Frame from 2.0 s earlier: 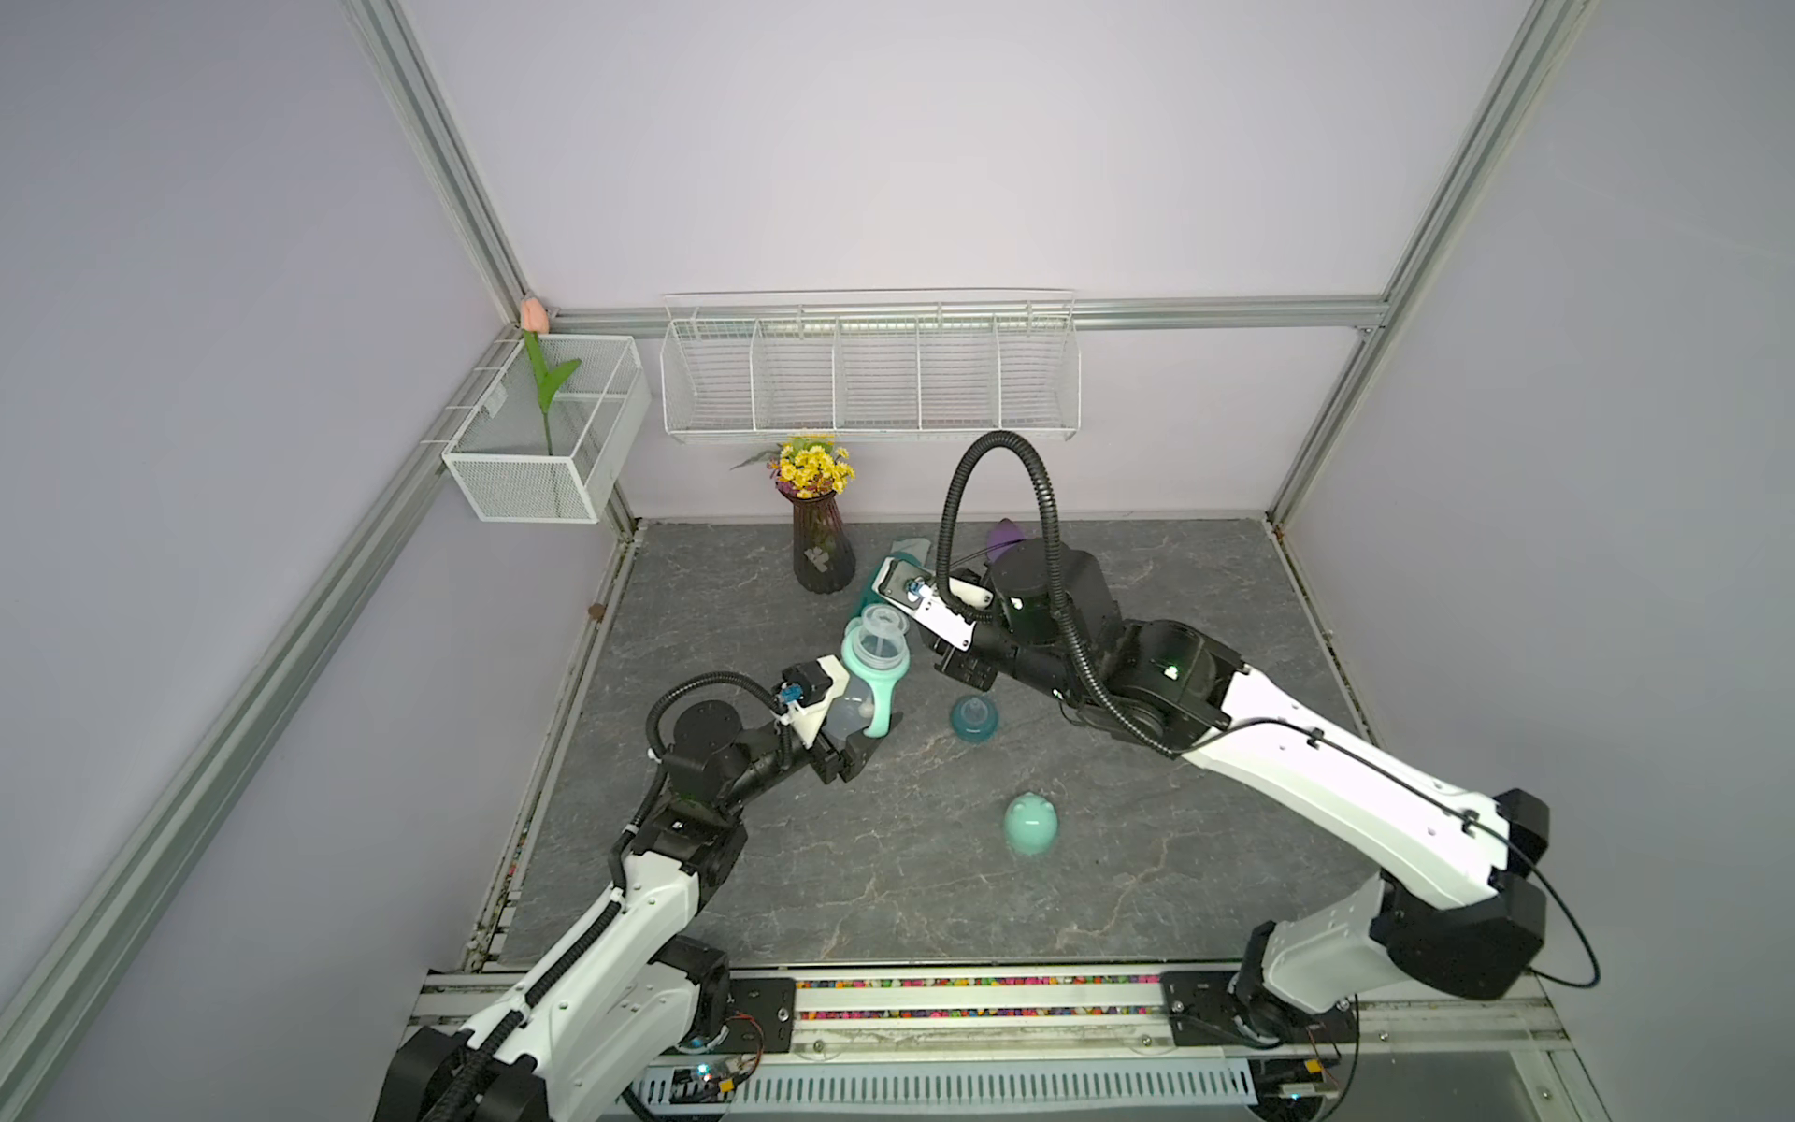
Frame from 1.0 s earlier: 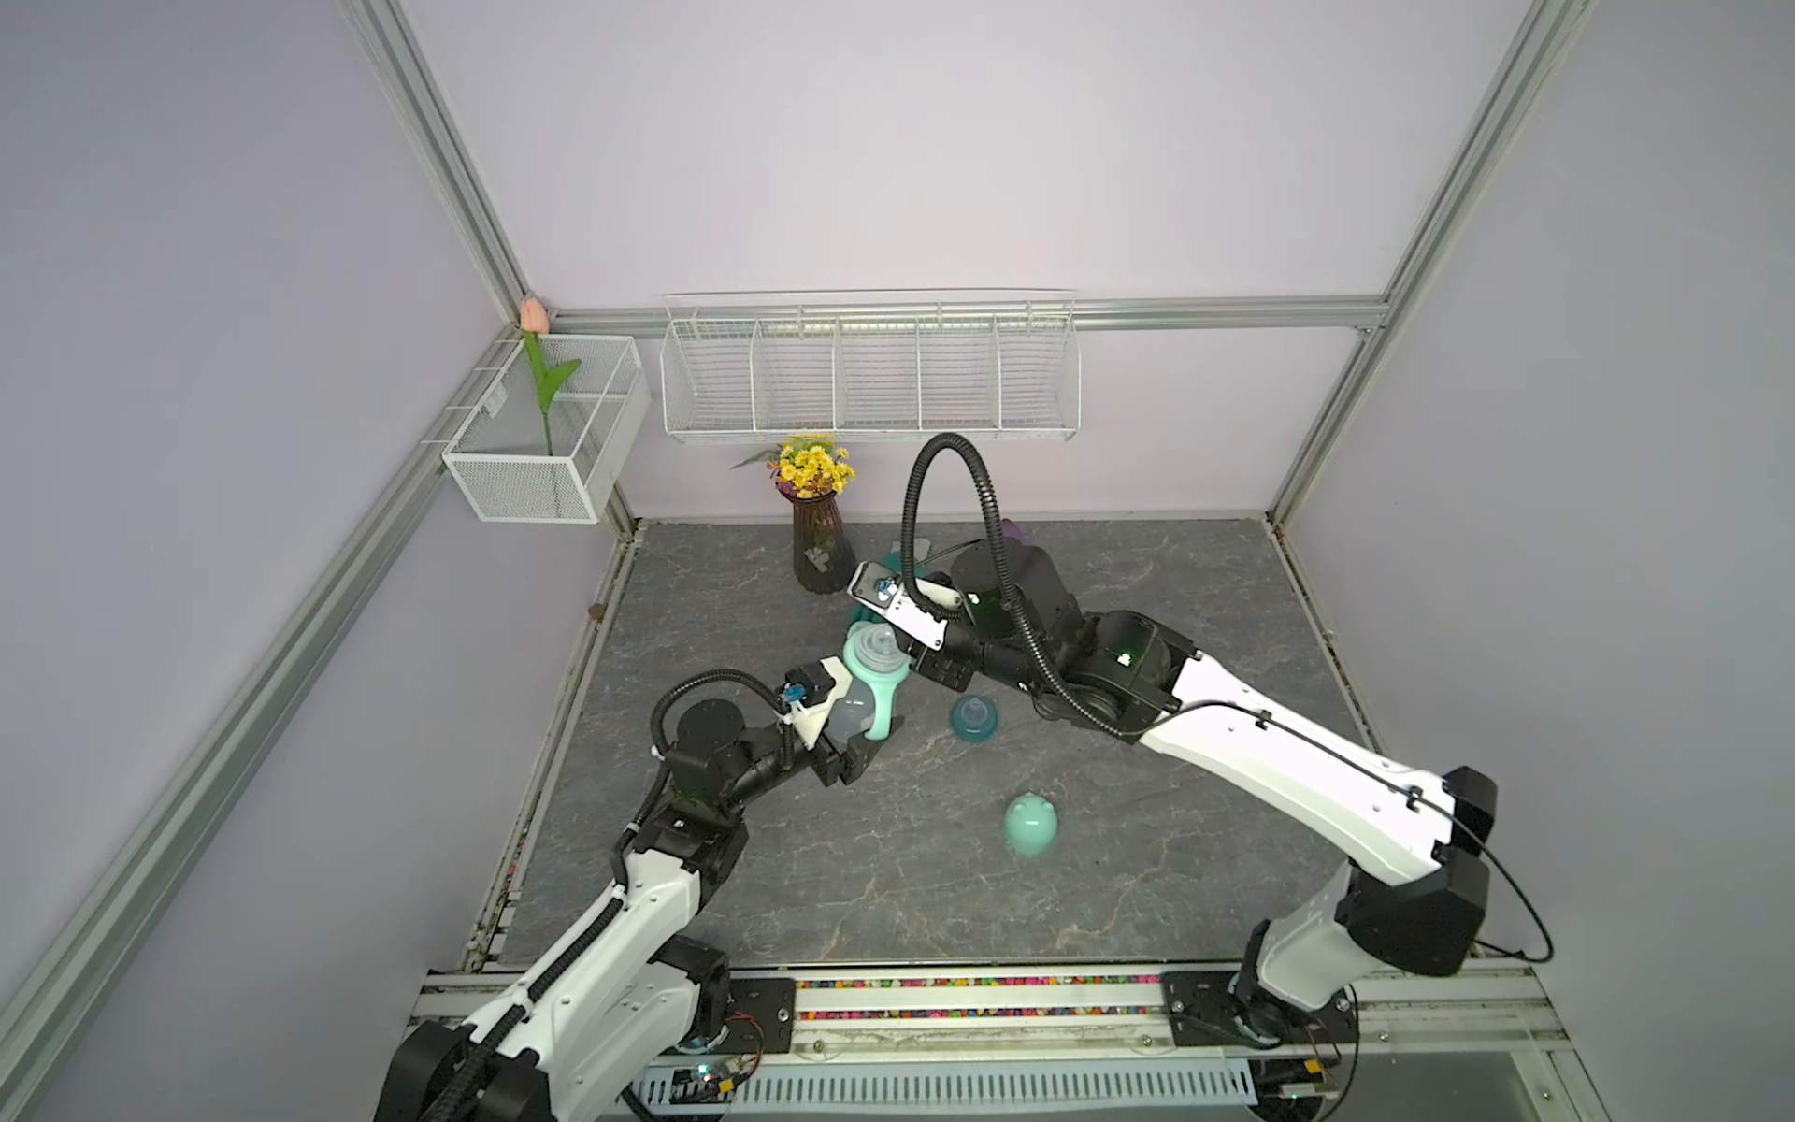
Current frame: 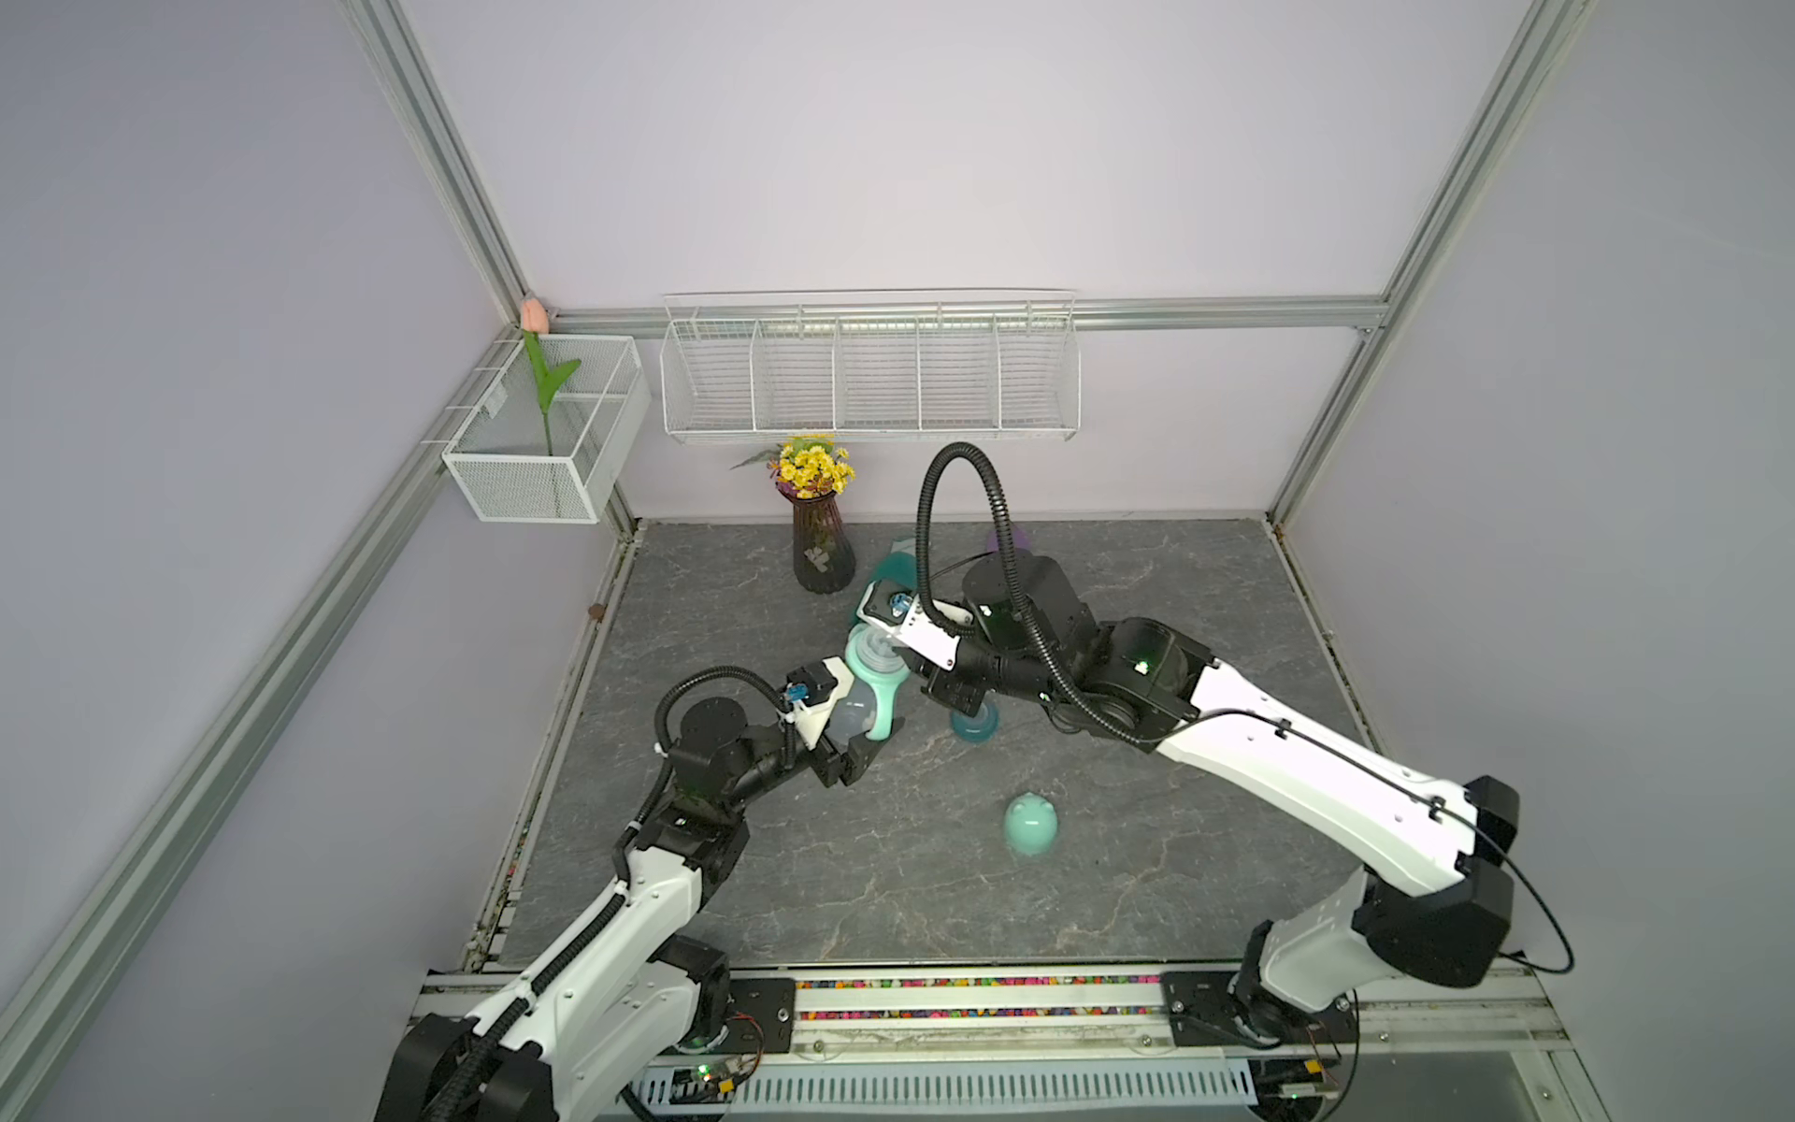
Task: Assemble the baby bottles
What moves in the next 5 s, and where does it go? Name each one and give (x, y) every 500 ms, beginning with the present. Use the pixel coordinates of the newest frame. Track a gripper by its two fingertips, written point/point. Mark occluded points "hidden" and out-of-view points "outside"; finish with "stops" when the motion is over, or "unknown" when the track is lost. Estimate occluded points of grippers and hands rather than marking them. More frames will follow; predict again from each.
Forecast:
clear baby bottle body: (858, 698) (831, 684) (825, 684) (825, 684) (838, 690) (861, 704) (882, 720) stops
mint handle ring: (875, 662) (840, 647) (834, 647) (833, 648) (850, 653) (884, 668) (907, 693) (913, 700) (916, 703) (917, 704) (903, 691)
teal nipple collar: (973, 718) (973, 718) hidden hidden hidden (996, 617) (965, 643) (946, 667) (937, 682) (933, 683) (917, 669)
robot's left gripper: (861, 670)/(899, 719) (822, 655)/(871, 693) (810, 654)/(863, 691) (813, 655)/(865, 693) (825, 662)/(874, 701) (869, 672)/(904, 725) (897, 698)/(920, 757) (902, 703)/(923, 763) (909, 709)/(925, 771) (908, 713)/(924, 774) (873, 688)/(909, 741)
robot's right gripper: (901, 645)/(913, 621) (945, 658)/(985, 611) (946, 716)/(989, 684) (946, 727)/(988, 699) (955, 726)/(989, 703) (983, 627)/(1020, 602) (964, 659)/(987, 624) (930, 689)/(947, 650) (931, 704)/(946, 665) (926, 708)/(942, 671) (897, 674)/(926, 654)

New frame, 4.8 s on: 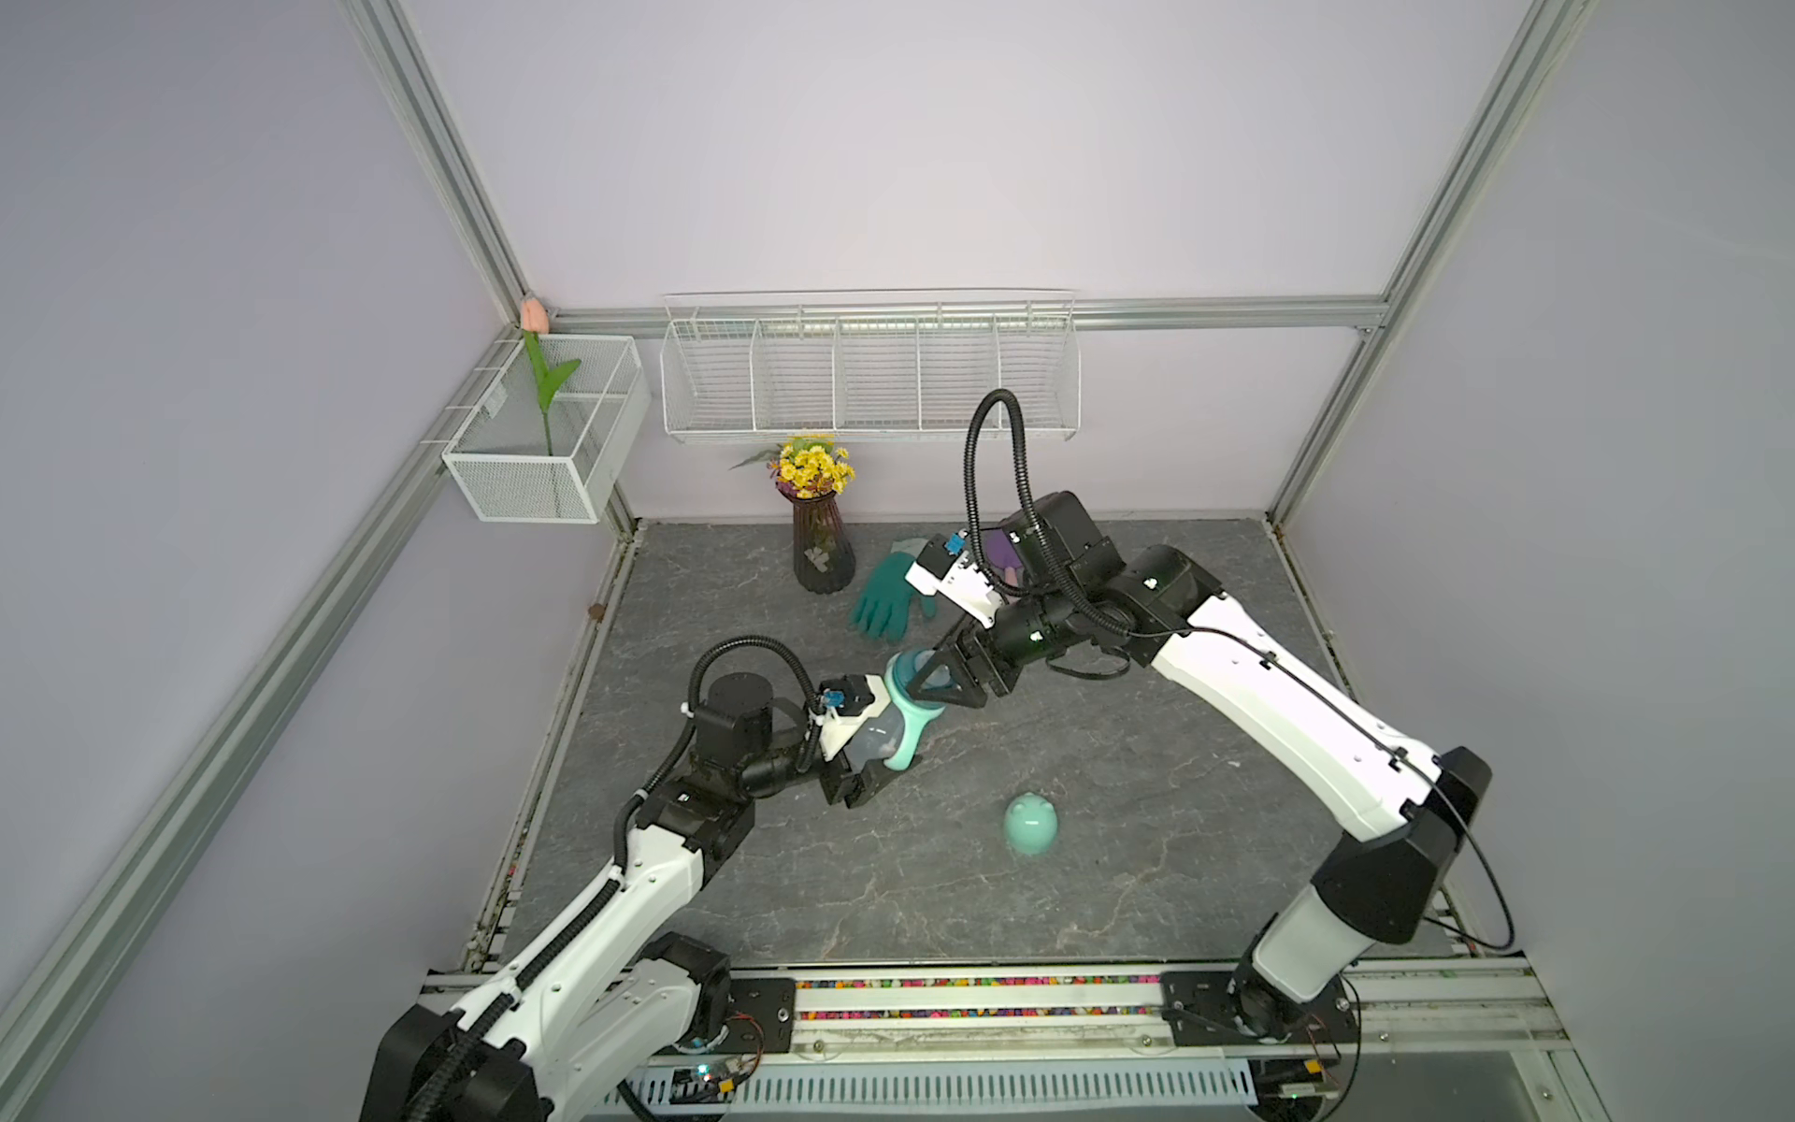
clear baby bottle body: (883, 724) (881, 715) (899, 737) (905, 755) (897, 746) (878, 714) (893, 736) (898, 747) (888, 722) stops
mint handle ring: (909, 696) (898, 687) (923, 711) (933, 737) (922, 721) (892, 684) (919, 711) (927, 721) (908, 693) (891, 672) (897, 679)
teal nipple collar: (923, 673) (909, 664) (937, 693) (948, 714) (938, 699) (906, 662) (933, 691) (943, 700) (924, 670) (905, 650) (911, 657)
robot's left gripper: (891, 698)/(917, 755) (858, 675)/(900, 724) (910, 704)/(933, 770) (927, 726)/(938, 798) (919, 710)/(937, 779) (852, 667)/(897, 716) (901, 698)/(929, 760) (924, 722)/(938, 791) (886, 685)/(921, 743) (867, 669)/(909, 720) (878, 679)/(915, 733)
robot's right gripper: (912, 691)/(933, 660) (883, 659)/(919, 644) (990, 729)/(1003, 634) (953, 770)/(953, 684) (939, 738)/(949, 678) (877, 666)/(915, 639) (962, 729)/(979, 633) (941, 748)/(945, 680) (909, 697)/(932, 650) stops

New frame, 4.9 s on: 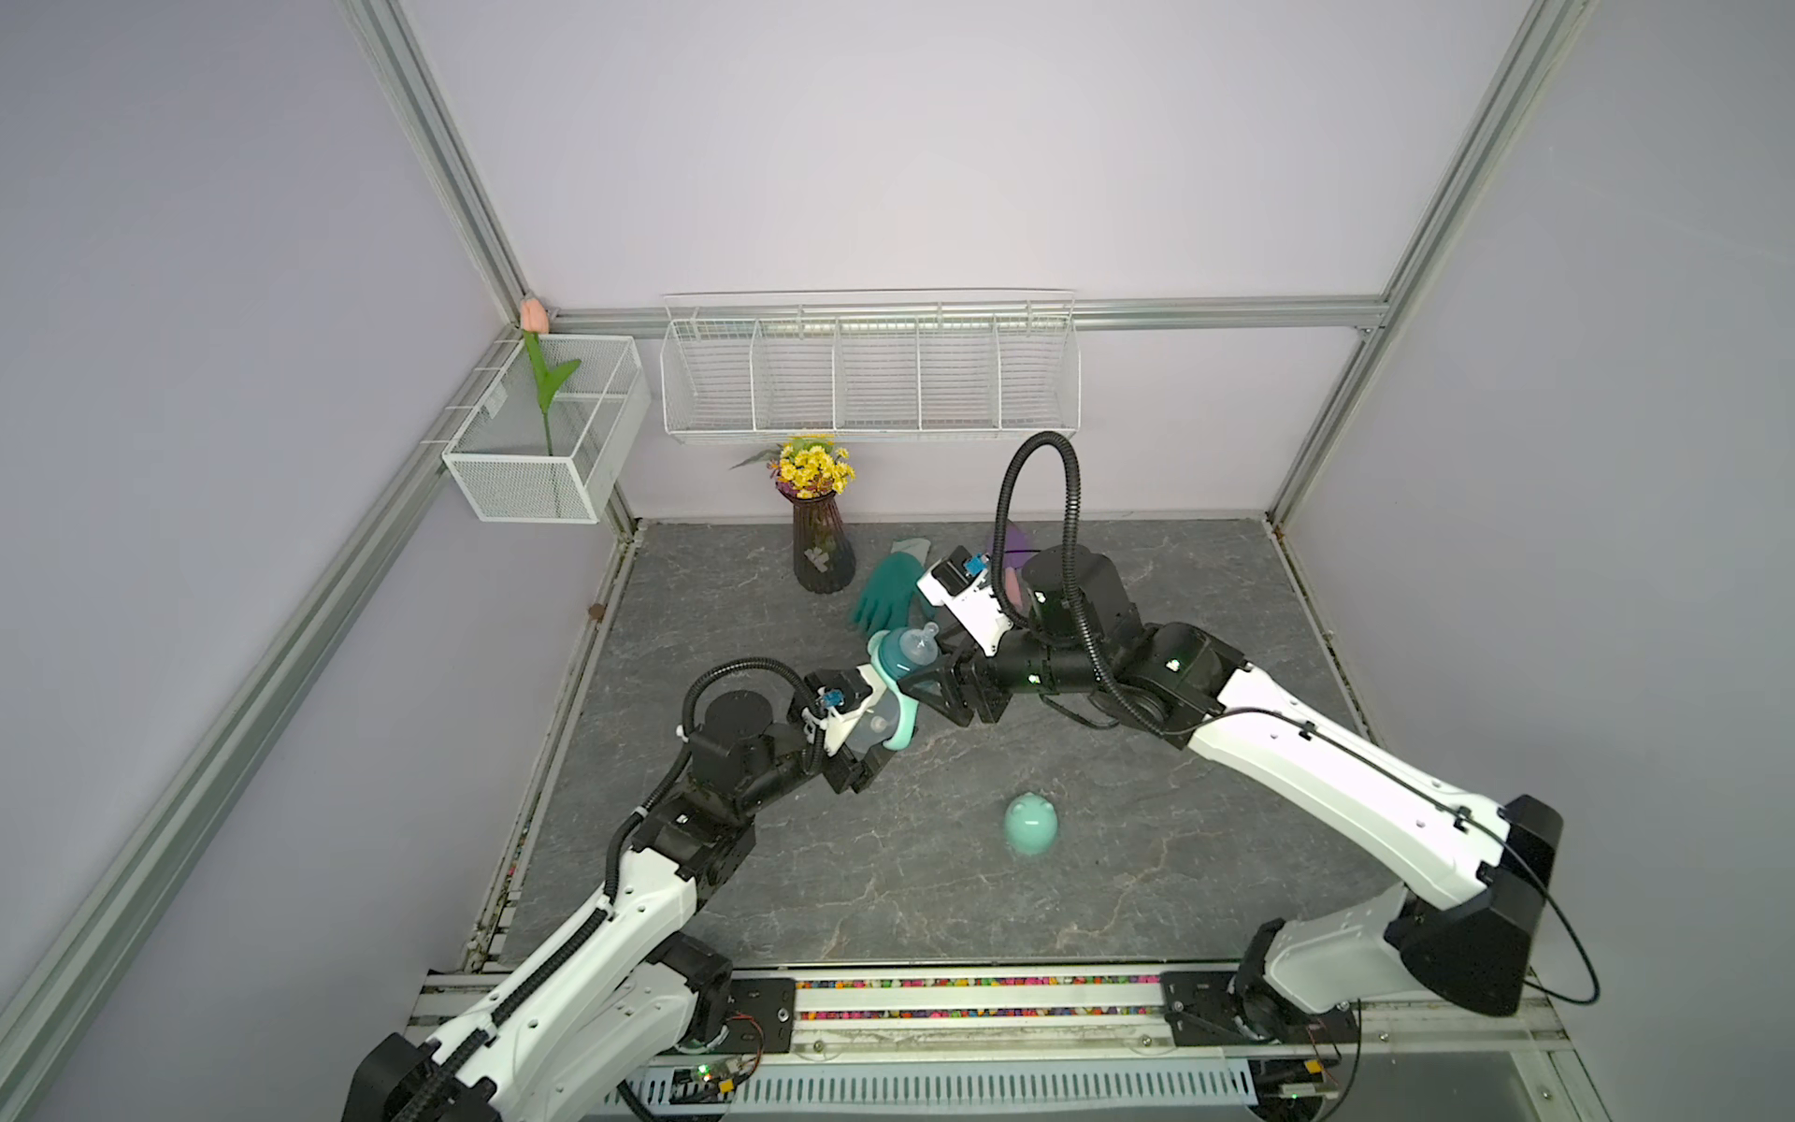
clear baby bottle body: (881, 707) (892, 729) (895, 729) (895, 727) (929, 696) (980, 705) stops
mint handle ring: (895, 676) (914, 701) (917, 701) (917, 699) (950, 677) (981, 690) stops
teal nipple collar: (909, 654) (926, 682) (928, 679) (928, 676) (964, 655) (988, 675) hidden hidden hidden (993, 673) (999, 670)
robot's left gripper: (875, 676)/(914, 729) (896, 697)/(927, 756) (897, 694)/(927, 754) (897, 694)/(927, 754) (886, 678)/(930, 746) (829, 651)/(895, 697) (814, 647)/(884, 688) stops
robot's right gripper: (902, 682)/(931, 645) (894, 685)/(919, 640) (898, 699)/(926, 642) (906, 700)/(927, 656) (942, 658)/(973, 622) (965, 668)/(1002, 638) (963, 674)/(999, 644) (960, 673)/(997, 644) (968, 681)/(1007, 652) (967, 683)/(1020, 644) (997, 674)/(1059, 634)

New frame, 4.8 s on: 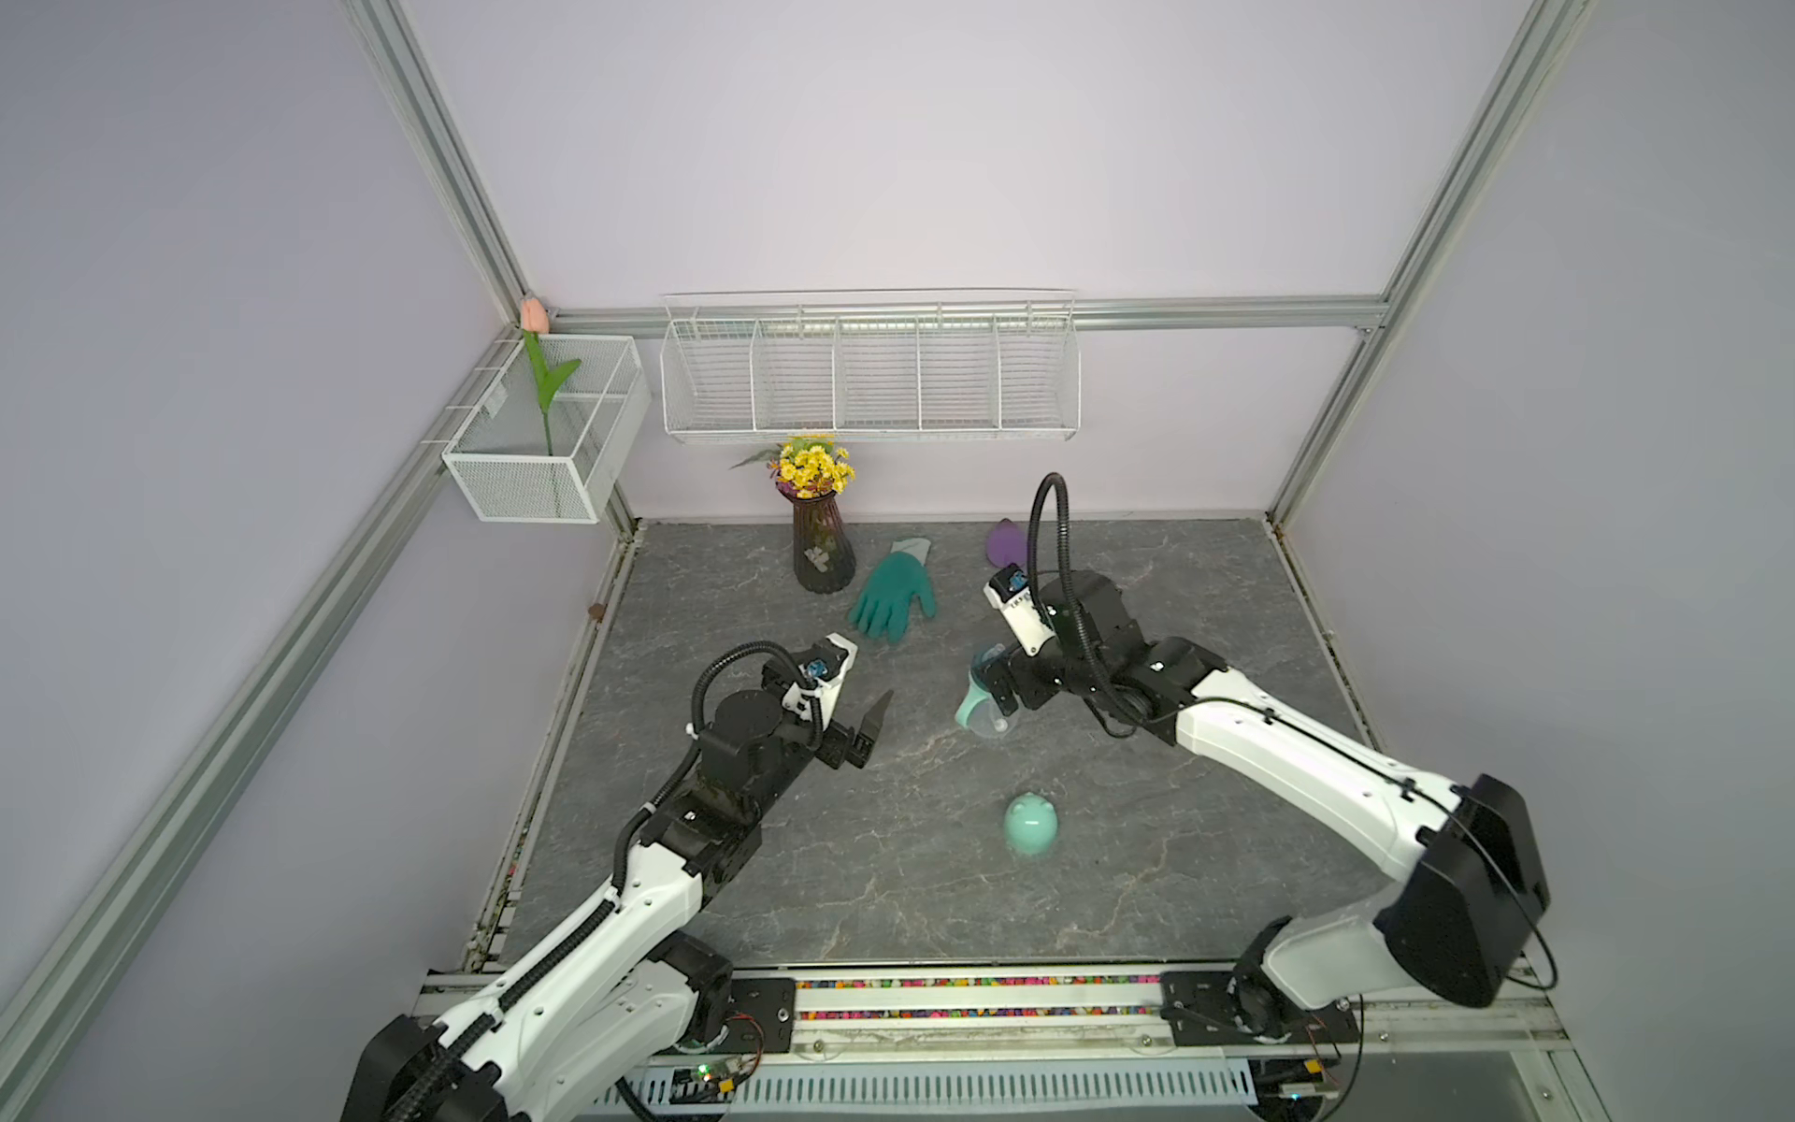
mint dome cap: (1029, 822) (1029, 822) hidden hidden hidden hidden hidden (1024, 651) (998, 643) (996, 652) (996, 659)
robot's right gripper: (979, 666)/(1037, 625) (1015, 784)/(1072, 748) (1015, 799)/(1076, 784) (1000, 802)/(1060, 792) (1003, 806)/(1058, 800) (1006, 809)/(1046, 804) (1048, 720)/(1084, 715) (1007, 616)/(1041, 604) (982, 617)/(1014, 603) (984, 629)/(1015, 615) (983, 636)/(1014, 621)

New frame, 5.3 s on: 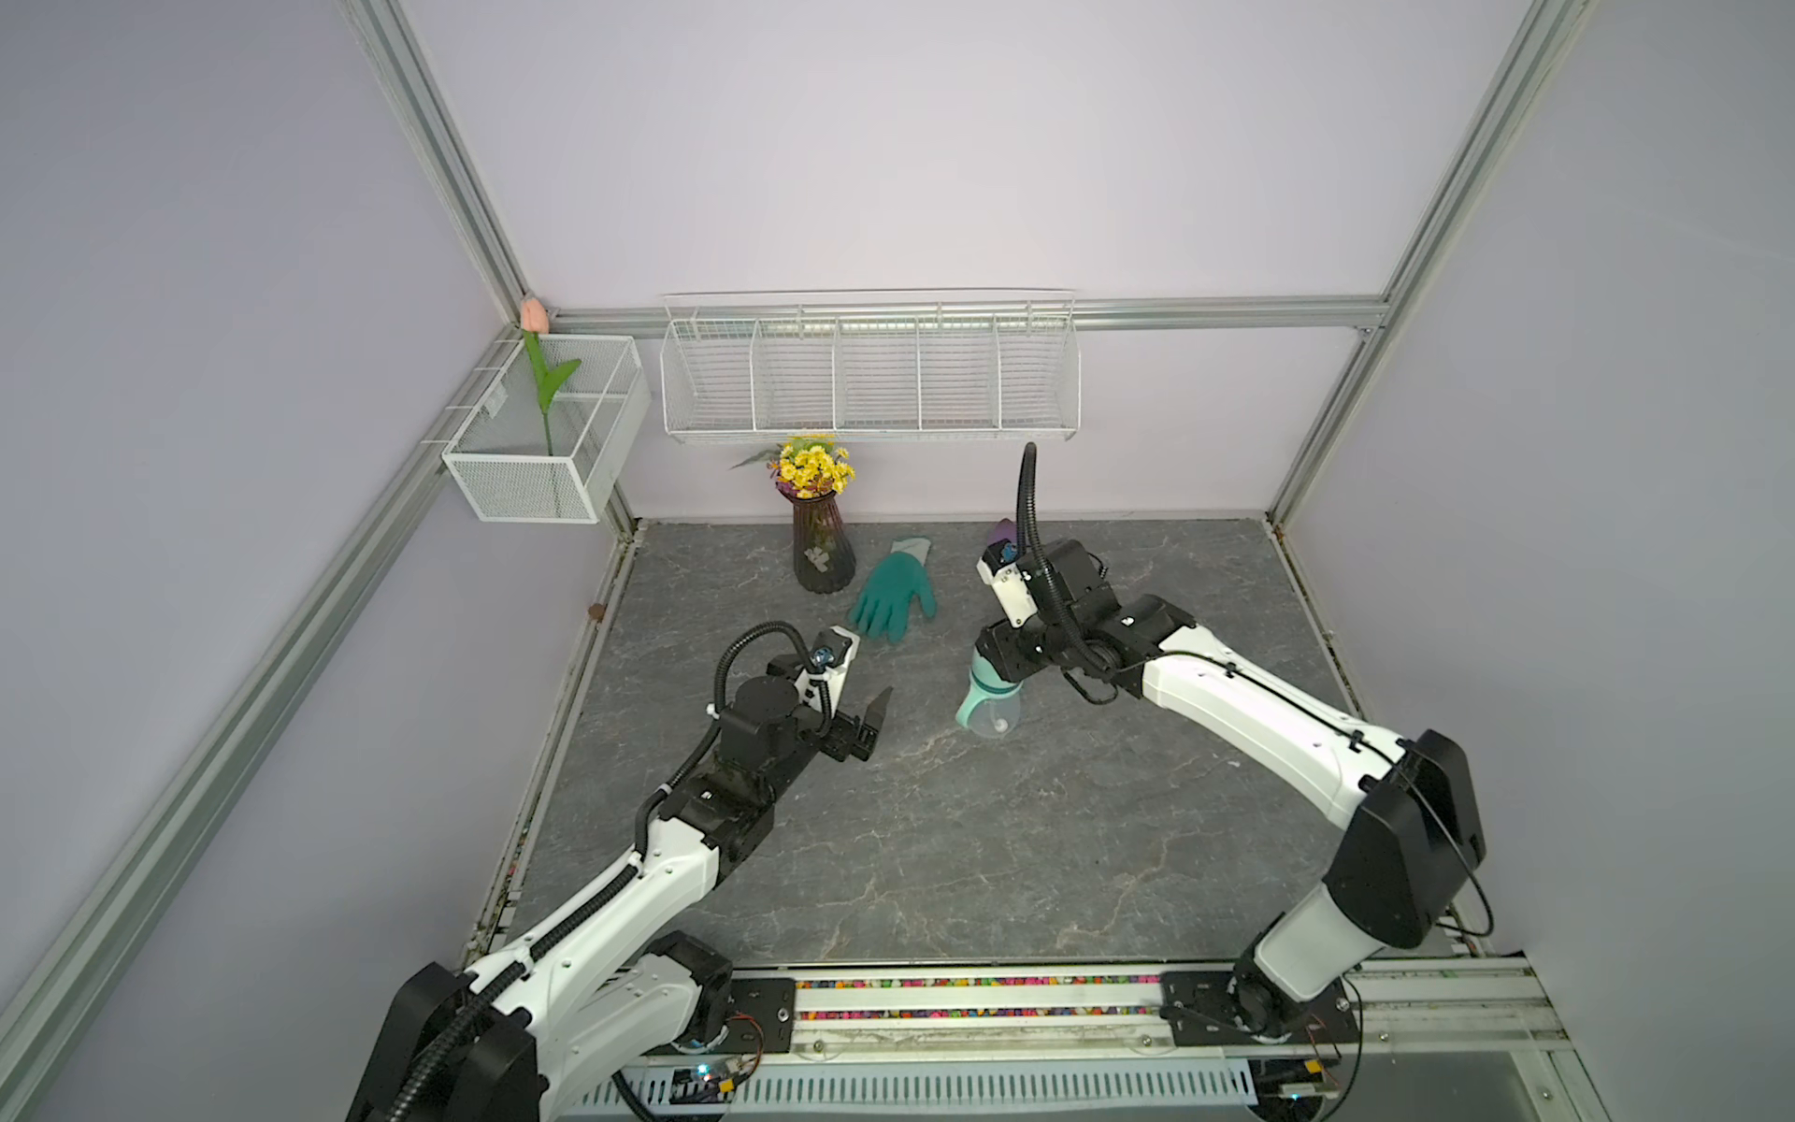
robot's left gripper: (820, 656)/(887, 691) (822, 651)/(889, 686) (870, 595)/(922, 620) (968, 600)/(1000, 620) (978, 620)/(1001, 635) (986, 629)/(1001, 638) (997, 631)/(1002, 635) (1002, 630)/(1004, 632) (991, 623)/(1005, 632) (955, 606)/(996, 626) (846, 568)/(915, 587)
robot's right gripper: (982, 640)/(1012, 626) (974, 647)/(1021, 626) (1003, 609)/(1037, 596) (1012, 635)/(1037, 628) (1008, 630)/(1032, 625) (1006, 636)/(1029, 631) (1004, 637)/(1026, 632) (1001, 641)/(1022, 637) (1001, 644)/(1026, 639) (999, 629)/(1038, 618) (1056, 612)/(1115, 601)

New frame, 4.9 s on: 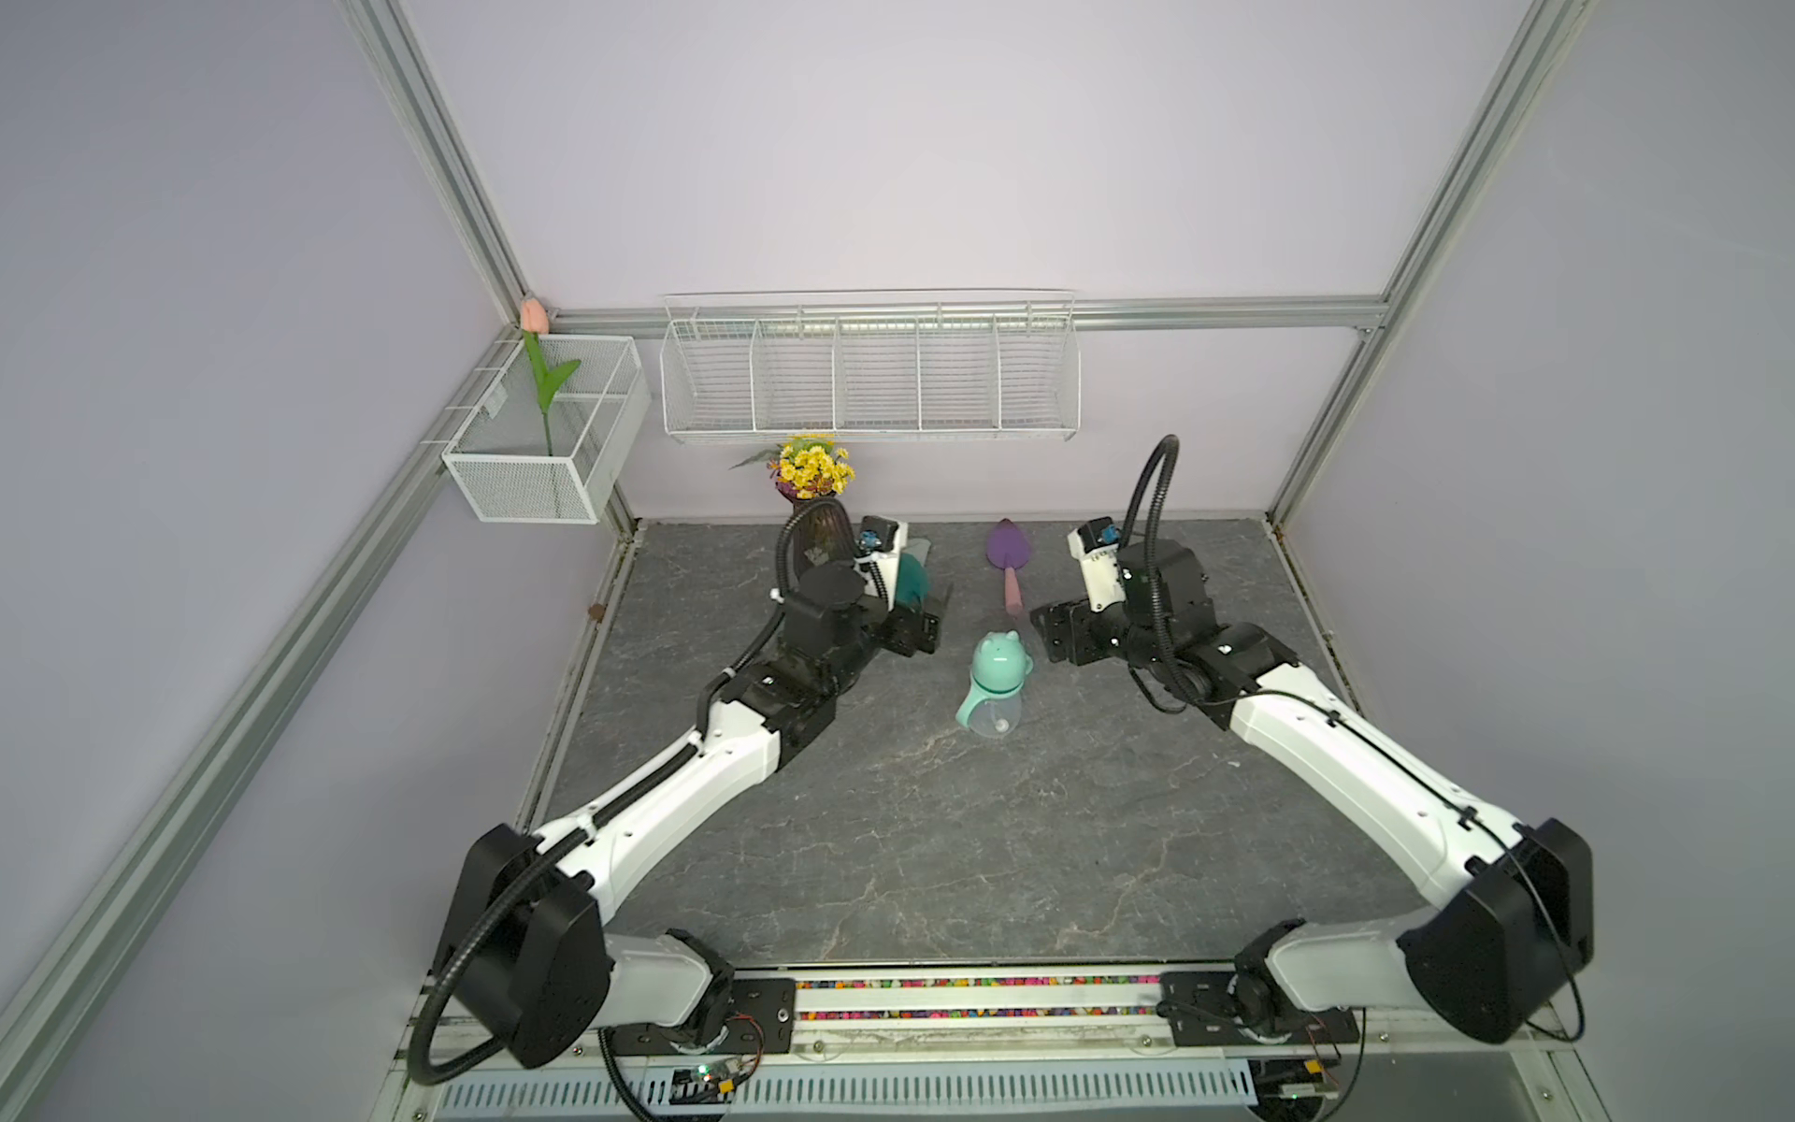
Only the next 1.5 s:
robot's left gripper: (882, 565)/(948, 587) (699, 669)/(770, 665) (675, 665)/(747, 657) (686, 675)/(754, 667)
robot's right gripper: (1037, 611)/(1093, 598) (1157, 656)/(1226, 660) (1185, 658)/(1251, 668) (1177, 662)/(1238, 668)

